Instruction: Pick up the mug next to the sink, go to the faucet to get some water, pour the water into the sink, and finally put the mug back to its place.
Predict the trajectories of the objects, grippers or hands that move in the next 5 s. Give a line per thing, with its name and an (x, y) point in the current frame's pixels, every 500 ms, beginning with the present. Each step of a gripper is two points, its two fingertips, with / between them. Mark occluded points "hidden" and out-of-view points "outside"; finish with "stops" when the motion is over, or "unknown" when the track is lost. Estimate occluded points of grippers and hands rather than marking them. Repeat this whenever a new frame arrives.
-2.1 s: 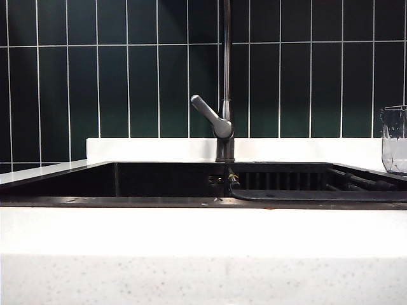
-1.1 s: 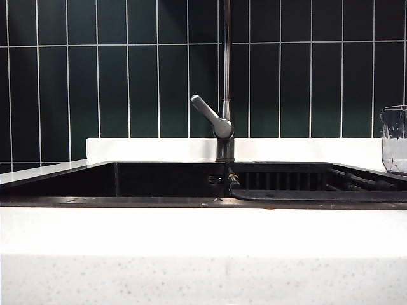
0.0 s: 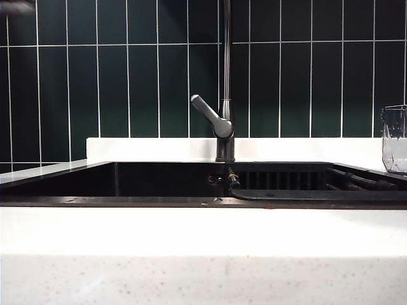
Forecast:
clear faceted mug: (399, 140) (399, 140) (399, 140) (399, 140) (396, 139) (395, 139) (395, 139) (395, 139) (393, 119) (390, 99) (344, 72)
robot's left gripper: (29, 3)/outside (121, 30)/(126, 18) (127, 49)/(136, 29) (141, 75)/(150, 60) (145, 85)/(153, 70) (145, 85)/(153, 70) (145, 85)/(153, 70) (144, 85)/(153, 70) (144, 85)/(153, 71) (143, 86)/(152, 73) (148, 103)/(158, 92)
robot's right gripper: outside outside outside outside outside outside outside outside outside outside (366, 90)/(367, 91)

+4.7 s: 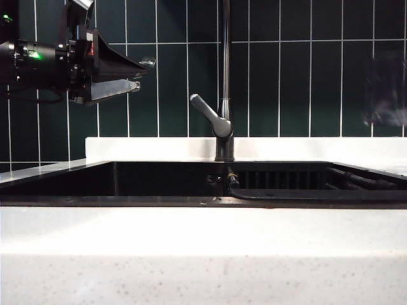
clear faceted mug: (389, 90) (307, 58) (274, 47) (246, 48) (221, 36) (209, 25) (209, 24) (209, 23) (210, 25) stops
robot's left gripper: (141, 87)/(152, 75) (158, 110)/(167, 100) (178, 110)/(184, 101) (189, 111)/(194, 99) (200, 107)/(205, 96) (201, 109)/(206, 98) (204, 105)/(207, 97) (205, 100)/(207, 93) (205, 99)/(204, 92) (204, 100)/(207, 93) (202, 100)/(207, 93)
robot's right gripper: outside (319, 77)/(320, 78) (277, 61)/(278, 61) (264, 66)/(265, 66) (232, 48)/(233, 49) (220, 37)/(220, 37) (220, 31)/(220, 32) (220, 33)/(221, 34) (220, 36)/(221, 36) stops

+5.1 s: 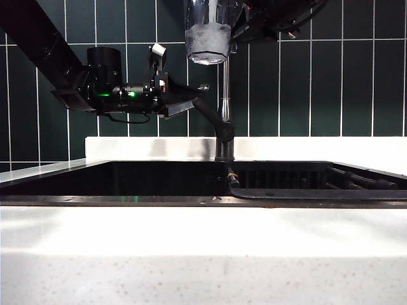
clear faceted mug: (211, 28) (211, 28) (211, 29) (212, 30) (213, 32) (215, 36) (223, 41) (243, 61) (297, 94) (307, 100) (323, 100)
robot's left gripper: (203, 100)/(207, 93) (200, 104)/(207, 98) (200, 105)/(214, 101) (197, 108)/(207, 102) (179, 104)/(187, 97) (168, 85)/(168, 85) (139, 82)/(139, 82) (119, 54)/(119, 54) (107, 38)/(107, 38) (104, 33)/(104, 33) (84, 32)/(85, 31)
robot's right gripper: (222, 38)/(222, 39) (222, 39)/(222, 40) (222, 40)/(222, 41) (222, 41)/(222, 41) (222, 43)/(223, 44) (225, 47)/(226, 47) (235, 53)/(236, 54) (259, 66)/(260, 66) (308, 87)/(309, 86) (306, 82)/(307, 81) (311, 77)/(311, 76)

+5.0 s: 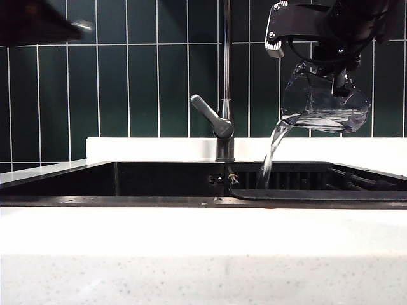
clear faceted mug: (324, 100) (323, 89) (319, 81) (314, 75) (305, 58) (313, 43) (377, 55) (390, 95) (394, 117) (395, 124) (394, 131)
robot's left gripper: (79, 30)/(79, 30) (30, 2)/(30, 2) (45, 31)/(46, 31) (22, 15)/(22, 15) (23, 9)/(23, 9) (25, 7)/(25, 7) (32, 1)/(33, 1) (33, 2)/(33, 1) (34, 7)/(35, 7) stops
robot's right gripper: (312, 77)/(312, 76) (305, 65)/(305, 64) (298, 55)/(298, 54) (293, 48)/(292, 47) (290, 30)/(290, 29) (326, 26)/(327, 26) (398, 63)/(399, 63) outside outside outside outside

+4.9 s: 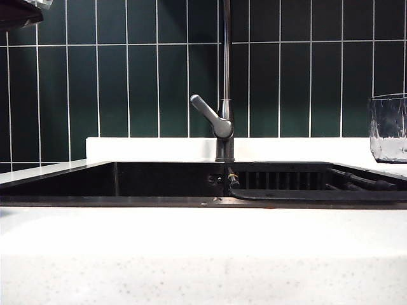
clear faceted mug: (394, 128) (395, 136) (397, 136) (398, 139) stops
robot's left gripper: (36, 6)/(36, 6) (36, 6)/(36, 6) (37, 5)/(37, 5) (39, 7)/(39, 7) (40, 9)/(40, 9) (40, 9)/(40, 9) (40, 11)/(41, 11) (40, 11)/(41, 11) (40, 11)/(40, 11) (40, 11)/(40, 11) (42, 20)/(42, 19)

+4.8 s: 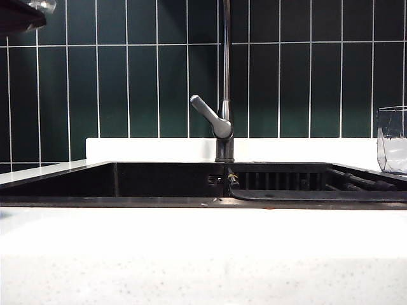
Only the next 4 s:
robot's left gripper: (40, 11)/(40, 11) (42, 24)/(43, 24) (47, 50)/(47, 50) (35, 43)/(35, 43) outside outside stops

